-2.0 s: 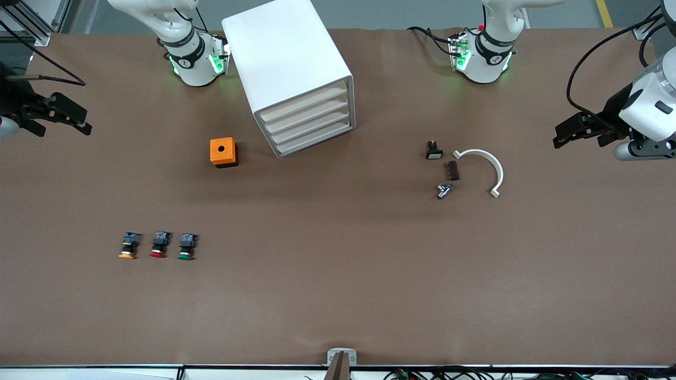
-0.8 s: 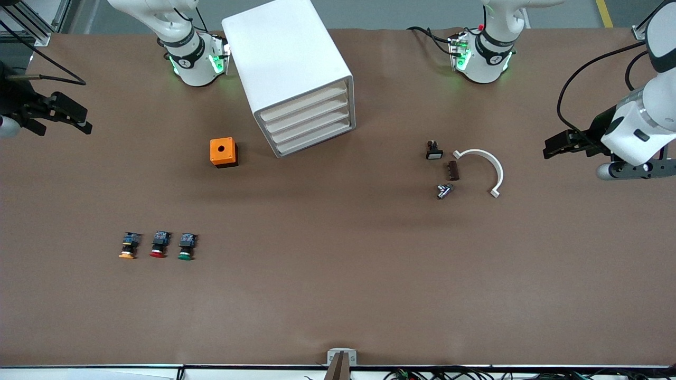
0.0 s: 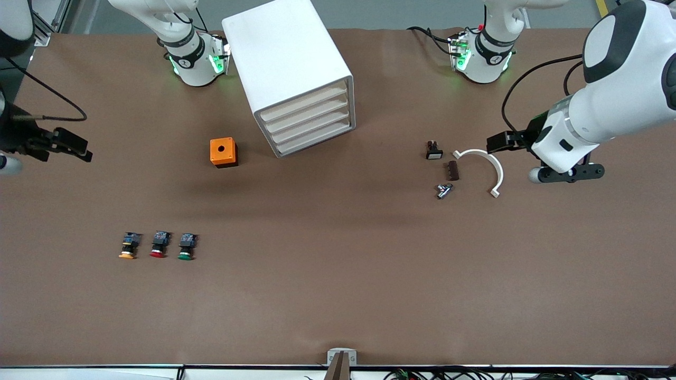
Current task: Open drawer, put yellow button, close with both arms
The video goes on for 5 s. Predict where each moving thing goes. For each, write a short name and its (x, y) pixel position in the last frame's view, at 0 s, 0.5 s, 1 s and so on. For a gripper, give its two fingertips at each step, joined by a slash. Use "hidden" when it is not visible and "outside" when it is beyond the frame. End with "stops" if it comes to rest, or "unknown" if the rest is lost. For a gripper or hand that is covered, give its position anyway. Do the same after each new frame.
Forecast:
yellow push button: (130, 246) (130, 246) (130, 246) (130, 246) (130, 246) (130, 246) (129, 246) (118, 240) (106, 221) (98, 195) (119, 186)
white cabinet drawer: (287, 59) (287, 59) (287, 59) (287, 59) (287, 59) (287, 59) (287, 59) (287, 59) (287, 59) (290, 67) (301, 91)
robot's left gripper: (487, 150)/(523, 147) (424, 145)/(453, 129) (365, 157)/(384, 126) (344, 160)/(351, 130) (335, 147)/(336, 122) (324, 125)/(323, 111) (322, 113)/(320, 101) (314, 93)/(312, 83) (313, 89)/(313, 86) (316, 94)/(315, 92) (327, 115)/(327, 113)
robot's right gripper: (50, 159)/(89, 159) (70, 204)/(103, 208) (89, 226)/(119, 230) (108, 232)/(136, 235) (119, 234)/(145, 237) (126, 237)/(143, 239) (131, 238)/(140, 239) (115, 233)/(125, 234) (106, 210)/(117, 213) (99, 182)/(110, 185) (111, 169)/(122, 174)

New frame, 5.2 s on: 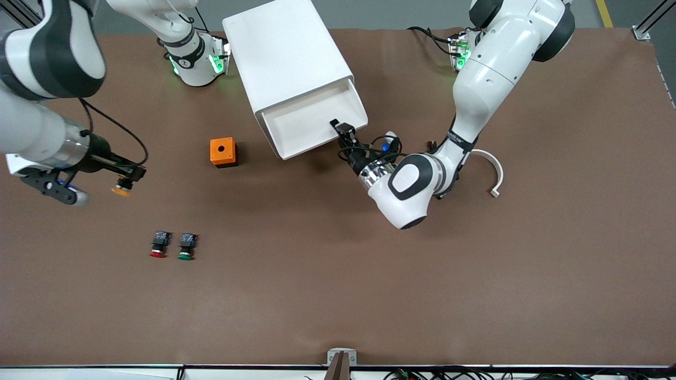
yellow push button: (126, 183) (193, 169) (245, 156) (279, 144) (313, 131) (332, 124) (335, 121) (336, 120) hidden hidden hidden
robot's left gripper: (332, 122)/(331, 120) (340, 135)/(340, 131) (342, 146)/(345, 131) (339, 161)/(354, 134) (358, 184)/(379, 158) (374, 204)/(397, 183) (368, 211)/(394, 193) (355, 203)/(383, 187) (329, 181)/(358, 166) (312, 162)/(341, 150) (304, 150)/(332, 138)
robot's right gripper: (131, 167)/(142, 173) (203, 159)/(212, 166) (262, 144)/(269, 152) (312, 131)/(318, 140) (332, 121)/(337, 130) (340, 115)/(345, 124) (334, 113)/(347, 132) (244, 142)/(274, 161) (129, 165)/(167, 172) (68, 168)/(107, 171) (53, 167)/(92, 172)

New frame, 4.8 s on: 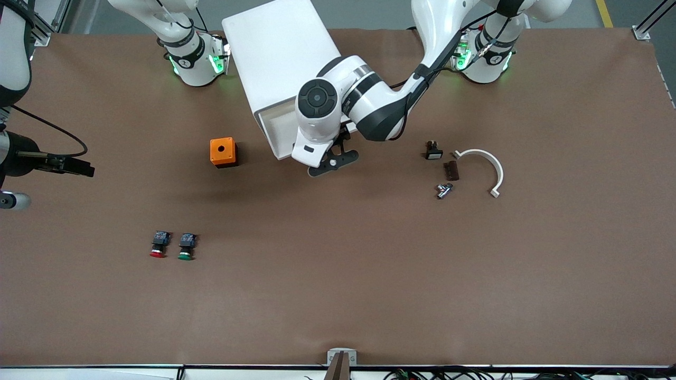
white cabinet drawer: (303, 97) (297, 82) (293, 72) (289, 65) (287, 60) stops
robot's left gripper: (307, 154)/(335, 143) (300, 140)/(328, 127) (295, 130)/(322, 116) (294, 123)/(320, 109) (293, 119)/(319, 106) (294, 121)/(320, 107) (310, 135)/(337, 118) (353, 138)/(385, 122) (418, 128)/(455, 116) (478, 110)/(517, 101) (519, 98)/(558, 92)
robot's right gripper: (52, 167)/(91, 172) (51, 167)/(90, 172) (43, 167)/(83, 173) (46, 168)/(86, 174) (45, 163)/(87, 167) (40, 153)/(83, 156) (41, 134)/(84, 137) (41, 127)/(84, 130) (40, 129)/(83, 129) (45, 129)/(88, 128) (46, 127)/(88, 127)

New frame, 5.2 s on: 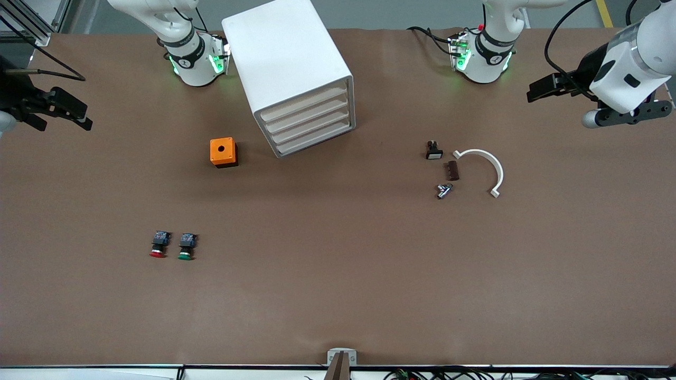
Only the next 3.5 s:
robot's left gripper: (529, 98)/(568, 93) (540, 112)/(578, 106) (549, 132)/(588, 127) (563, 146)/(605, 142) (564, 149)/(607, 145) (563, 151)/(606, 147) (565, 151)/(607, 147) (569, 149)/(613, 148)

